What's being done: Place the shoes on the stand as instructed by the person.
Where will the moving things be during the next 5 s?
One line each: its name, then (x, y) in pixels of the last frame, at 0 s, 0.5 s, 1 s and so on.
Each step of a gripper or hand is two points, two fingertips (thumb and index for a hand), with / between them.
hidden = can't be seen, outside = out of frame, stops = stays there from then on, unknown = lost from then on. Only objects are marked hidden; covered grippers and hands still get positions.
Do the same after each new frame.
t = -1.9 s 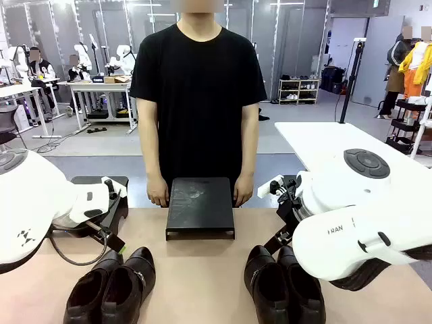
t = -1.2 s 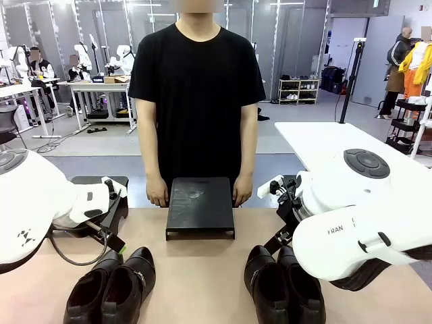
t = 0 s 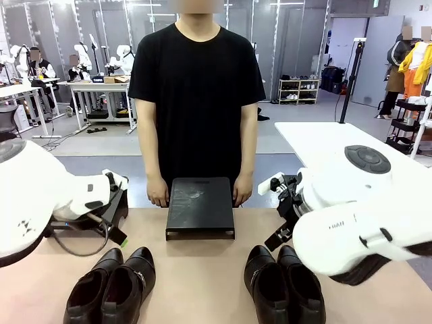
hand on the left: (168, 200)/(165, 207) (167, 200)/(165, 207) (166, 200)/(163, 207) (167, 200)/(164, 206) (169, 200)/(166, 206) (176, 196)/(173, 203) (179, 197)/(176, 204) (162, 204)/(157, 210) (164, 206)/(160, 212) (170, 205)/(166, 212) (183, 197)/(179, 204)
hand on the right: (234, 198)/(236, 206) (234, 198)/(236, 205) (234, 198)/(236, 205) (234, 198)/(236, 205) (234, 195)/(236, 202) (259, 167)/(264, 174) (290, 140)/(302, 148) (278, 143)/(292, 157) (273, 144)/(288, 159) (278, 142)/(290, 157) (281, 140)/(292, 155)
robot's left gripper: (125, 242)/(103, 228) (109, 212)/(96, 208) (9, 191)/(26, 201) outside outside outside stops
robot's right gripper: (291, 229)/(269, 245) (296, 195)/(277, 194) (385, 193)/(389, 167) outside outside outside outside outside outside (399, 208)/(379, 179) (344, 241)/(312, 220)

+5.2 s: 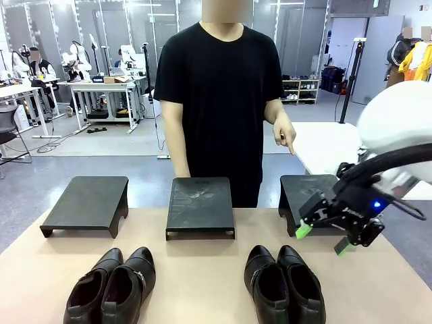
pair of black leather shoes: (285, 286) (285, 286) (285, 286) (285, 286) (285, 286) (285, 286) (285, 284) (293, 271) (308, 252) (311, 247) (316, 234)
hand on the left: (189, 193)/(185, 200) (194, 193)/(190, 200) (191, 194)/(187, 201) (182, 197)/(178, 204) (174, 200)/(170, 206) (170, 201)/(166, 207) stops
hand on the right: (282, 140)/(293, 155) (285, 141)/(294, 156) (283, 142)/(292, 156) (279, 142)/(289, 156) (274, 142)/(286, 156) (271, 141)/(283, 155) (271, 140)/(284, 153) (272, 138)/(284, 153) (272, 138)/(285, 151) stops
robot's right gripper: (335, 252)/(300, 236) (327, 262)/(289, 252) (316, 276)/(278, 270) (308, 289)/(270, 285) (289, 303)/(282, 303) (284, 304)/(283, 304) (287, 303)/(283, 303) (298, 278)/(294, 278) (316, 252)/(312, 252) (316, 255)/(313, 255) (323, 241)/(319, 241)

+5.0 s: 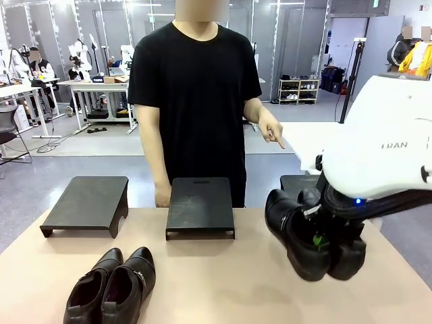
pair of black leather shoes: (316, 234) (336, 184) (328, 180) (325, 181) (320, 185) (316, 190) stops
hand on the right: (270, 135)/(284, 148) (267, 133)/(282, 144) (266, 132)/(281, 144) (265, 132)/(280, 144) (263, 134)/(278, 146) (262, 135)/(277, 148) (261, 136)/(276, 148) (257, 156)/(267, 165) (252, 176)/(258, 182) (252, 188)/(256, 192) (260, 189)/(264, 192)
robot's right gripper: (323, 241)/(319, 241) (342, 190)/(339, 190) (334, 185)/(331, 185) (331, 187)/(328, 187) (322, 194)/(320, 194) (319, 198)/(317, 198) (321, 200)/(315, 199) (328, 196)/(309, 196) (334, 192)/(307, 191) stops

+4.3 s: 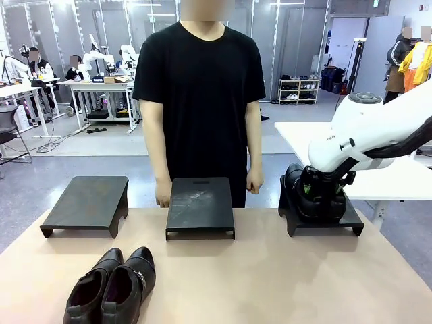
hand on the left: (171, 201)/(167, 207) (173, 198)/(169, 204) (174, 195)/(170, 202) (175, 194)/(170, 200) (173, 196)/(170, 202) (172, 197)/(169, 204) (161, 155)/(162, 161) (148, 103)/(153, 108) (172, 155)/(182, 169) (173, 155)/(182, 169) (177, 153)/(185, 167)
hand on the right: (249, 188)/(253, 192) (257, 189)/(261, 192) (265, 189)/(269, 192) (266, 191)/(270, 193) (257, 194)/(261, 198) (247, 198)/(252, 202) (240, 198)/(243, 202) (232, 196)/(234, 200) (238, 193)/(242, 197) (238, 197)/(243, 200) (239, 198)/(243, 203)
robot's right gripper: (334, 193)/(307, 191) (334, 193)/(307, 192) (336, 189)/(308, 188) (352, 178)/(321, 172) (408, 201)/(384, 184) outside outside stops

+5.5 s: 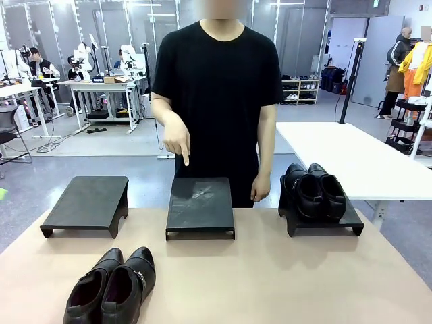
pair of black leather shoes: (111, 288) (111, 288) (111, 288) (111, 288) (111, 288) (111, 288) (111, 288) (111, 288) (110, 288) (105, 281) (94, 261)
hand on the left: (182, 151)/(187, 165) (195, 151)/(192, 163) (196, 151)/(192, 163) (187, 150)/(186, 163) (182, 148)/(182, 163) (179, 147)/(180, 164) (177, 148)/(179, 164) (176, 148)/(178, 164) (175, 147)/(176, 164) stops
hand on the right: (252, 197)/(256, 201) (257, 198)/(261, 203) (259, 198)/(261, 203) (238, 199)/(240, 204) stops
robot's left gripper: (11, 202)/outside (91, 234)/(66, 240) (103, 256)/(76, 258) (102, 256)/(76, 258) (110, 269)/(79, 276) (120, 277)/(86, 286) (123, 283)/(89, 290) (116, 296)/(100, 298) (111, 300)/(105, 301) (107, 292)/(104, 292) (93, 260)/(90, 260)

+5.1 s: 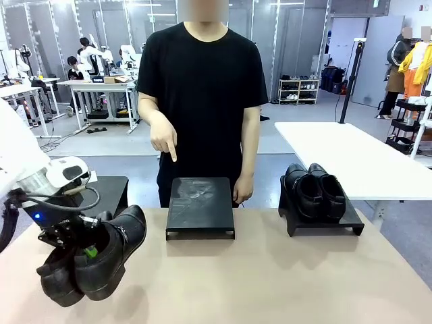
pair of black leather shoes: (91, 256) (95, 259) (92, 255) (144, 207) (177, 182) (196, 181) (201, 183) (198, 189) (198, 193) stops
hand on the right: (234, 198)/(238, 203) (234, 199)/(238, 203) (236, 199)/(239, 203) (236, 199)/(239, 203) (236, 199)/(239, 203) (233, 199)/(236, 204) (230, 199)/(233, 204) (229, 198)/(232, 203) (233, 198)/(235, 202) (241, 197)/(244, 201) (252, 197)/(255, 201)
robot's left gripper: (94, 257)/(91, 258) (98, 259)/(94, 259) (98, 253)/(94, 254) (147, 210)/(144, 210) (181, 178)/(178, 178) (198, 184)/(194, 184) (202, 186)/(199, 186) (198, 193)/(195, 192) (206, 197)/(190, 194) (209, 196)/(190, 193) (214, 190)/(188, 188)

